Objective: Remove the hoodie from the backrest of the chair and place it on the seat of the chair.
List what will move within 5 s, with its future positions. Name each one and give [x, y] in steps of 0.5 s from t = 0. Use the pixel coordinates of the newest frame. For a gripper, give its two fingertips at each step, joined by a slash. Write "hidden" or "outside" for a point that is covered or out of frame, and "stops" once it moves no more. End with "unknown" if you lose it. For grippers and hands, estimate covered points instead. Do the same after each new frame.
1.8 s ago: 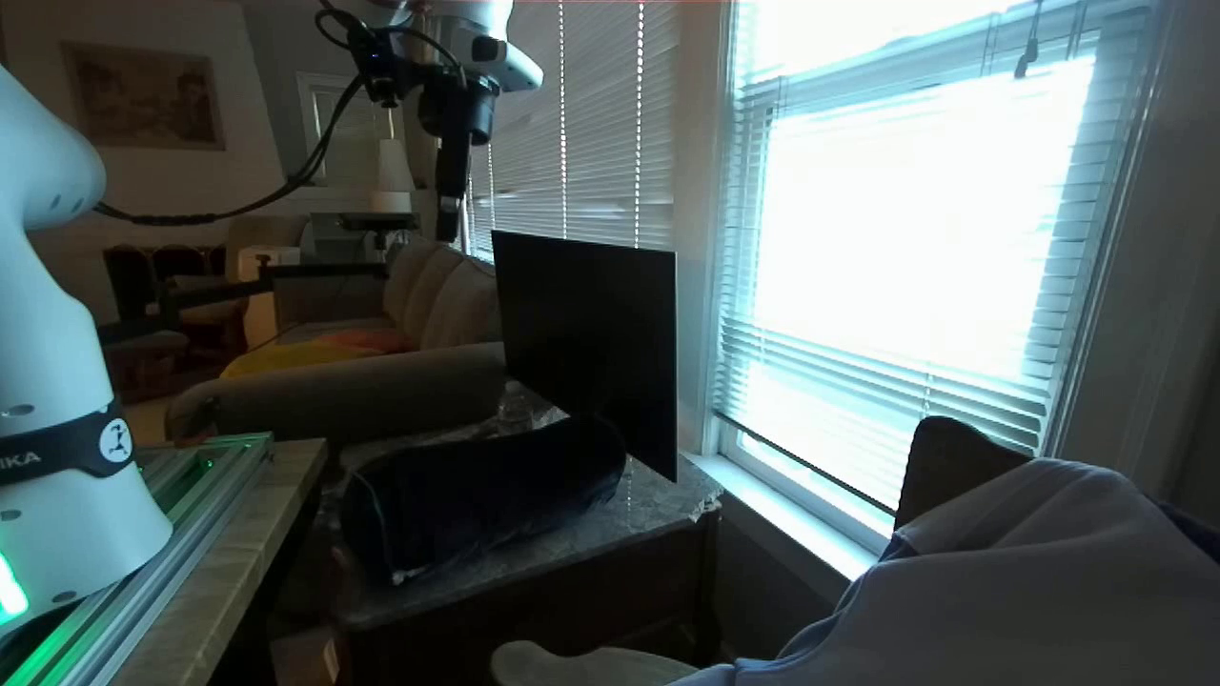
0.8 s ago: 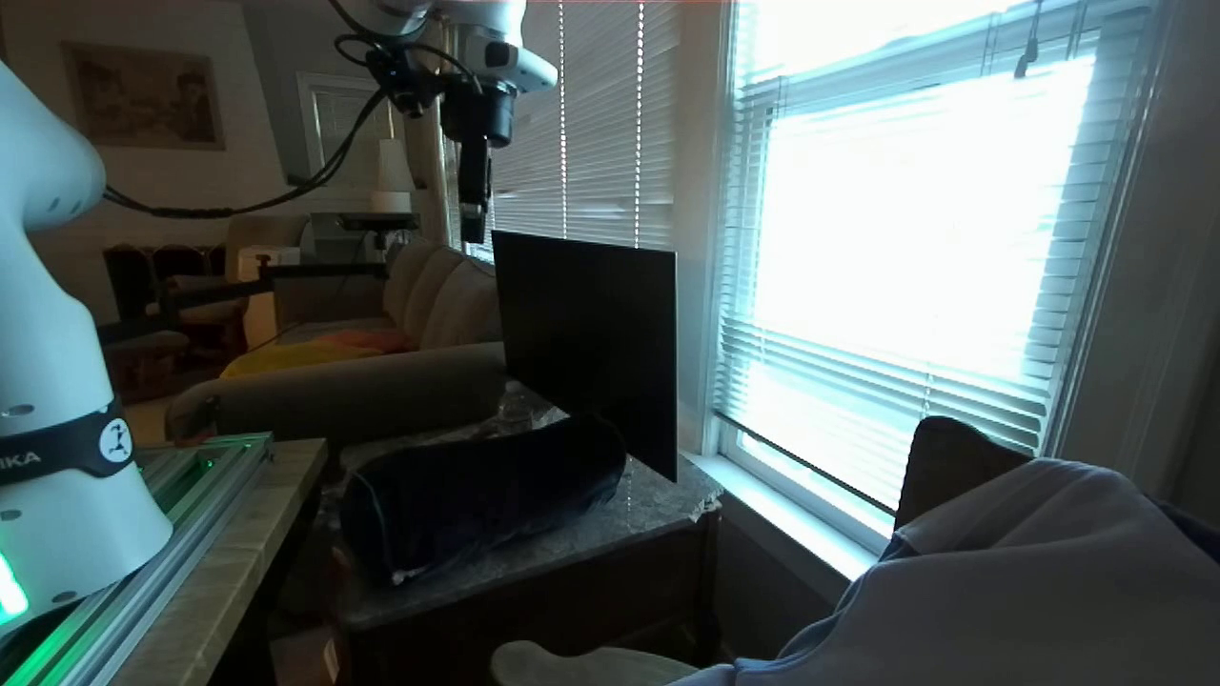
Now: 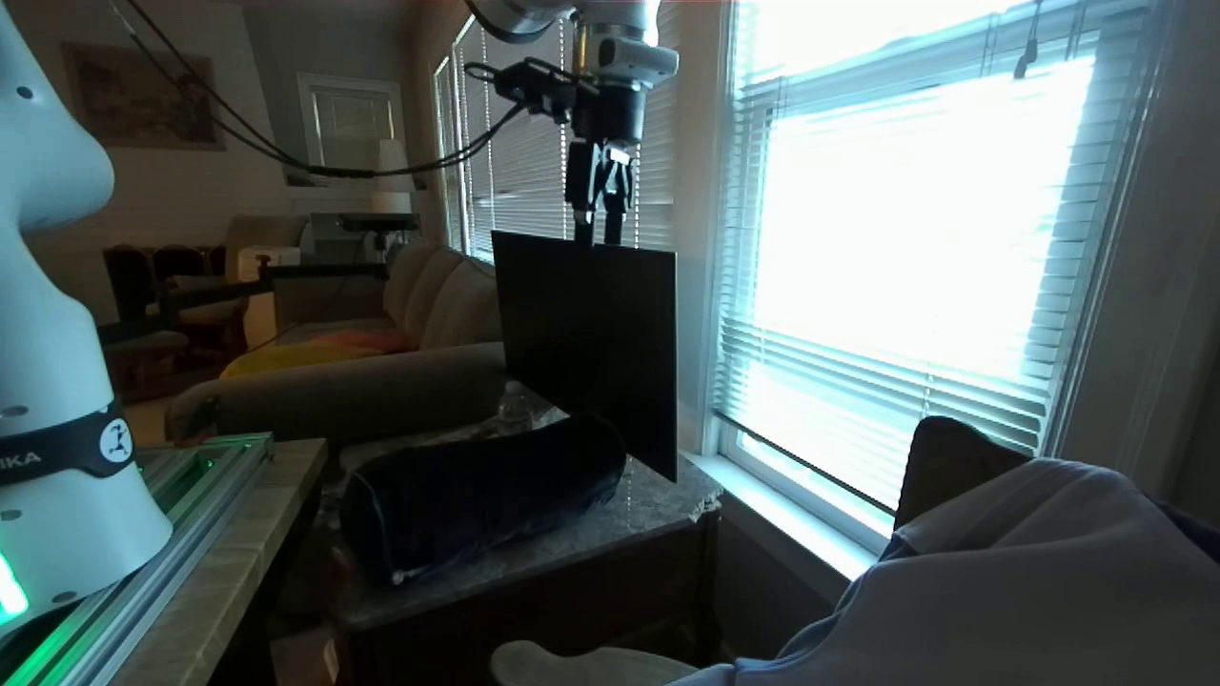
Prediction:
gripper: [585, 246]/[612, 244] [637, 252]/[681, 255] [728, 292]/[769, 284] [803, 322]/[848, 323] [824, 359]/[877, 371] [878, 394]/[931, 404] [941, 417]/[987, 424] [963, 444]/[1007, 450] [944, 384]/[1000, 404] [982, 389]/[1049, 416] [993, 438]/[1053, 451]

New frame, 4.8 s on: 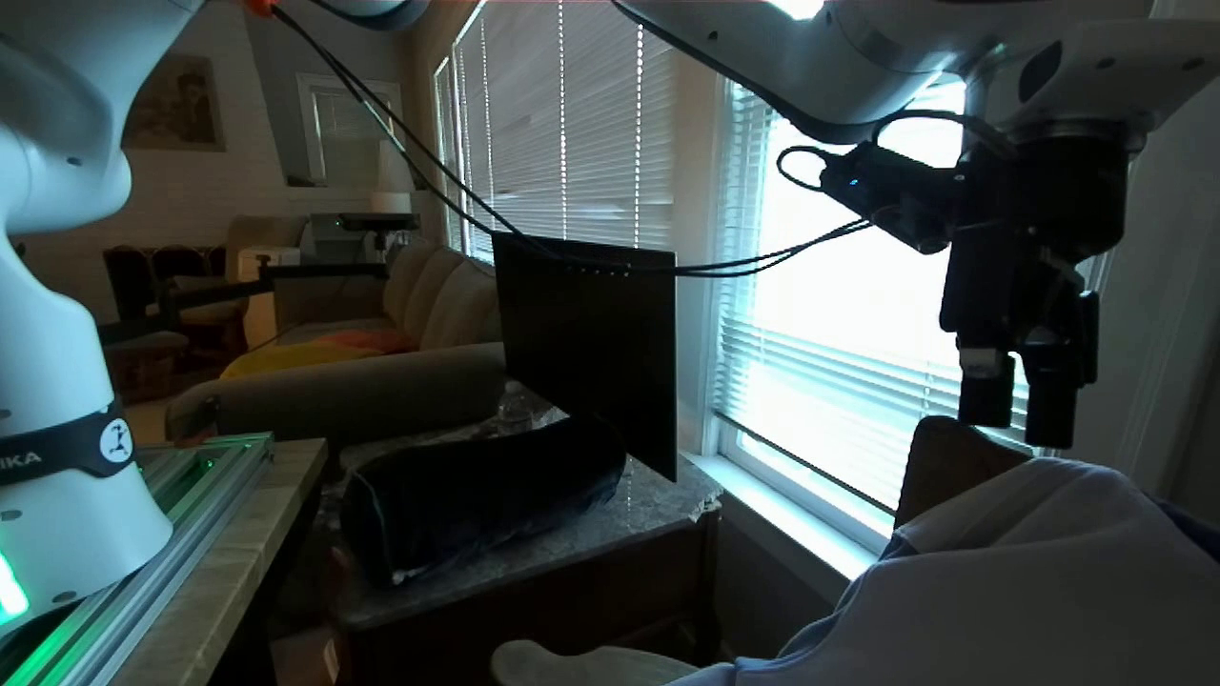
gripper: [987, 424]/[1051, 446] [1005, 450]/[1060, 455] [1036, 465]/[1065, 465] [1045, 470]/[1067, 469] [1053, 507]/[1078, 503] [1075, 532]/[1092, 526] [1082, 530]/[1082, 530] [1083, 514]/[1083, 514] [1094, 401]/[1094, 401] [958, 375]/[968, 380] [949, 333]/[989, 350]

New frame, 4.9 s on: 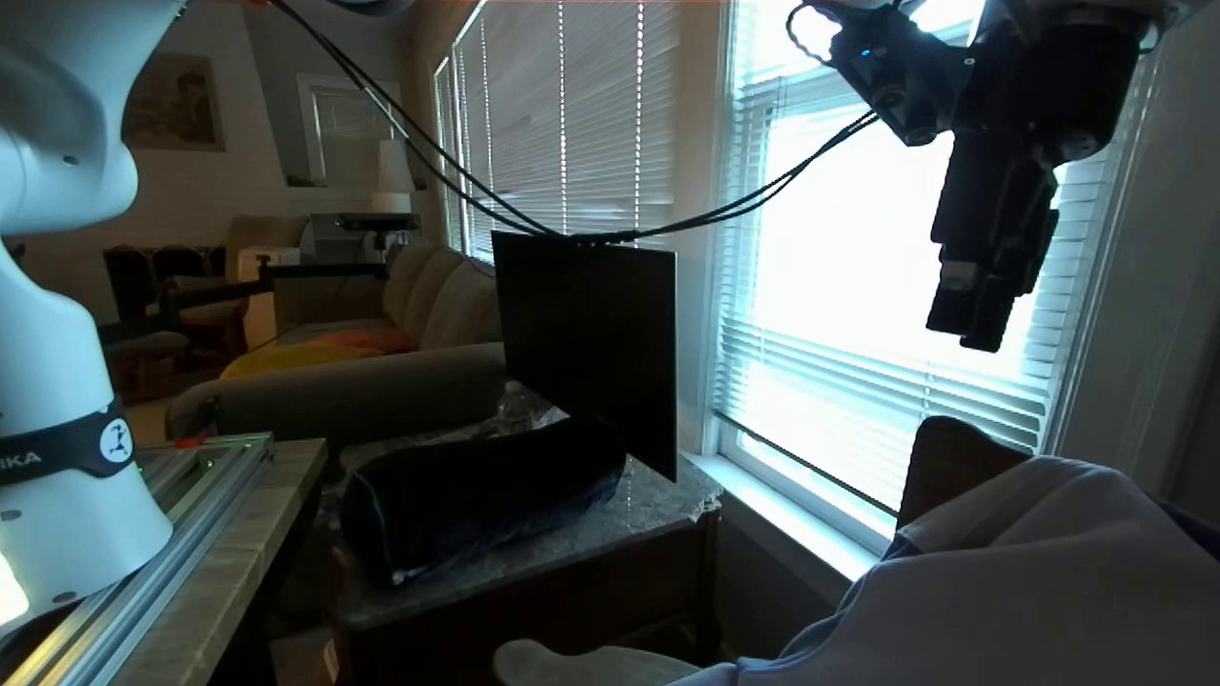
grey and blue hoodie: [1022, 600] [1022, 600] [1022, 600] [1022, 600] [1022, 600] [1022, 600] [1024, 598] [1024, 594] [1003, 564] [970, 525] [938, 485]
gripper: [949, 334]/[979, 351] [994, 361]/[1052, 364] [1038, 399]/[1104, 394] [1055, 445]/[1110, 441] [1066, 470]/[1114, 467] [1064, 481]/[1100, 478] [1084, 478]/[1095, 476] [1087, 472]/[1090, 472] [1016, 388]/[1018, 388] [959, 288]/[961, 288] [928, 142]/[929, 142]

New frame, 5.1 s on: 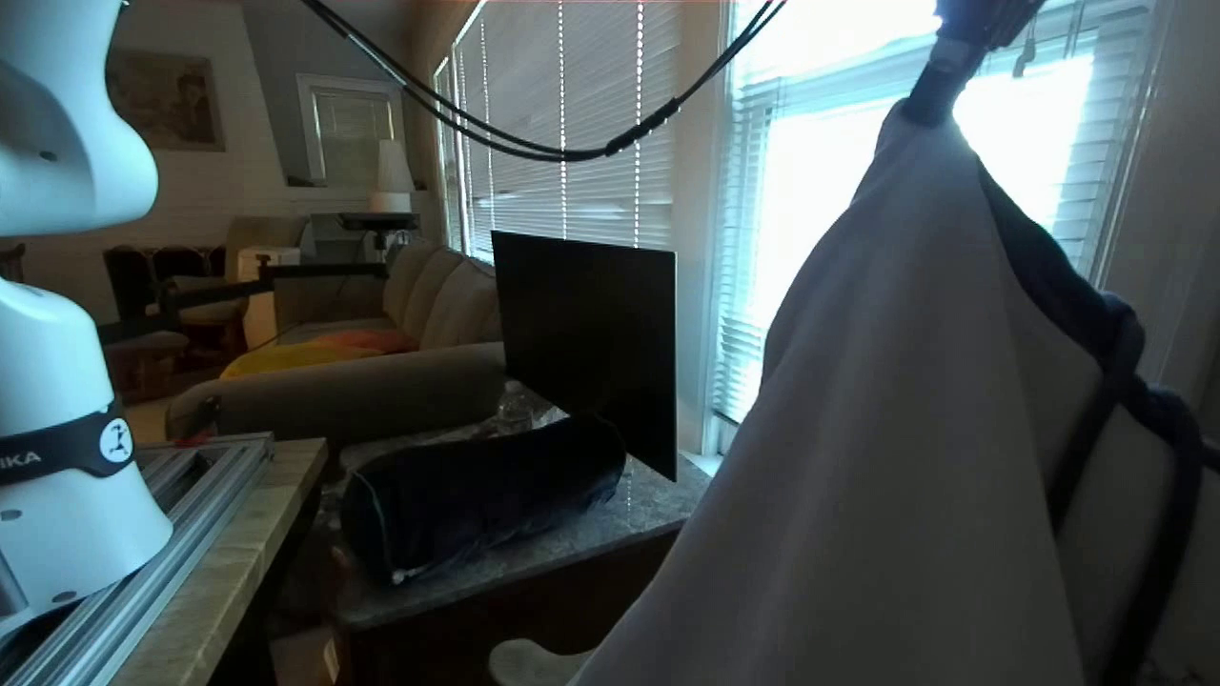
grey and blue hoodie: [934, 480] [903, 410] [884, 353] [831, 321] [696, 305] [609, 279] [540, 264] [591, 310] [641, 336] [677, 352] [747, 366]
gripper: [922, 124]/[924, 124] outside outside outside outside outside outside outside outside outside outside

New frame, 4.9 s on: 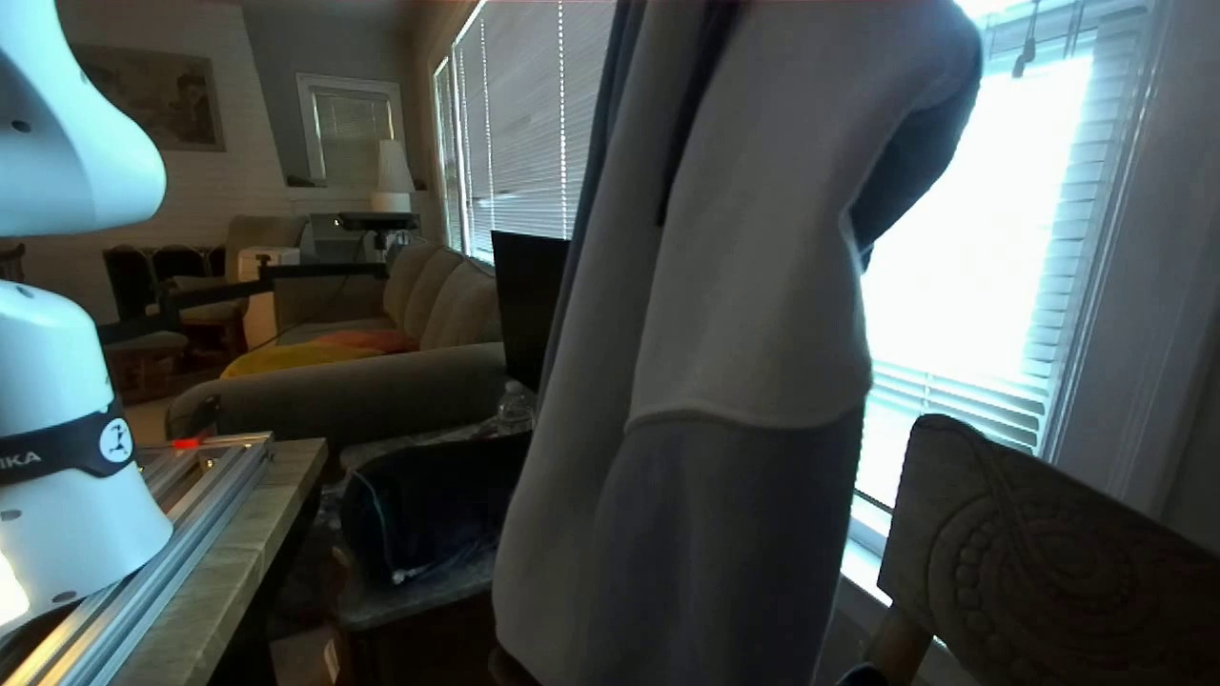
grey and blue hoodie: [724, 362] [808, 377] [889, 395] [948, 431] [999, 485] [1003, 573] [954, 617] [922, 630] [915, 632] [909, 635] [905, 636]
gripper: outside outside outside outside [1185, 107]/[1190, 111] outside [1141, 431]/[1144, 432] [1052, 544]/[1055, 545] [1007, 587]/[1032, 589] [1049, 469]/[1100, 469] [1188, 247]/[1151, 293]

